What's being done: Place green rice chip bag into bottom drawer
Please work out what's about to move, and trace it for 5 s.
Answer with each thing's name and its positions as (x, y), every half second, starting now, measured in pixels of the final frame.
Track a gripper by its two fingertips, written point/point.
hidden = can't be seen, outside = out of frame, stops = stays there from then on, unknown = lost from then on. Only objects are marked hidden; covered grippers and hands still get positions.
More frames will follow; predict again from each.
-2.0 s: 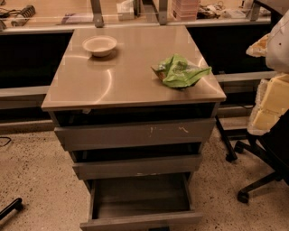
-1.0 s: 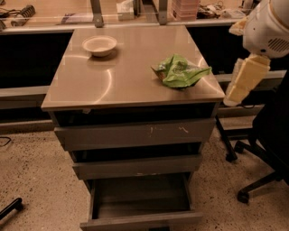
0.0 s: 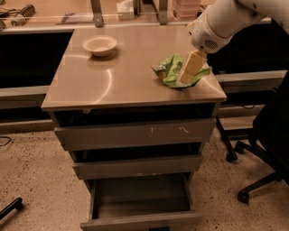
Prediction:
green rice chip bag: (180, 72) (179, 72) (179, 71) (179, 71) (179, 73) (180, 74) (182, 82) (186, 93) (186, 104) (181, 110) (181, 131)
robot gripper with yellow fingers: (181, 84)/(187, 28) (179, 87)/(184, 38) (177, 89)/(180, 49) (176, 90)/(178, 58) (177, 89)/(177, 65) (178, 89)/(176, 71) (184, 95)/(179, 80) (196, 107)/(183, 88) (206, 117)/(186, 94) (203, 122)/(181, 98) (207, 143)/(182, 119)

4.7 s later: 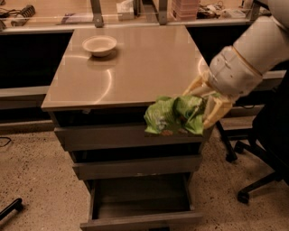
green rice chip bag: (179, 115) (181, 138) (182, 147) (178, 153) (168, 169) (164, 177) (164, 182) (165, 189) (165, 199) (165, 203) (164, 205)
robot gripper with yellow fingers: (204, 127)/(180, 103) (209, 151)/(182, 127) (210, 159)/(183, 135) (205, 164)/(179, 142) (191, 178)/(170, 159) (184, 185)/(166, 168) (183, 189)/(166, 173) (184, 196)/(166, 180) (182, 204)/(166, 190) (181, 209)/(166, 195) (179, 211)/(164, 197)

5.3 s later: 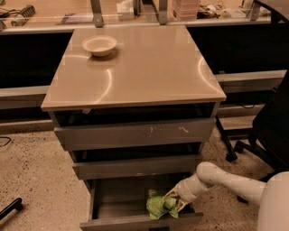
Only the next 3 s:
green rice chip bag: (163, 205) (158, 202) (155, 202) (154, 202) (154, 201) stops
robot gripper with yellow fingers: (177, 211)/(163, 198) (173, 209)/(160, 196) (170, 208)/(158, 195) (168, 208)/(157, 195) (167, 207)/(156, 194) (167, 207)/(156, 193) (166, 207)/(155, 191)

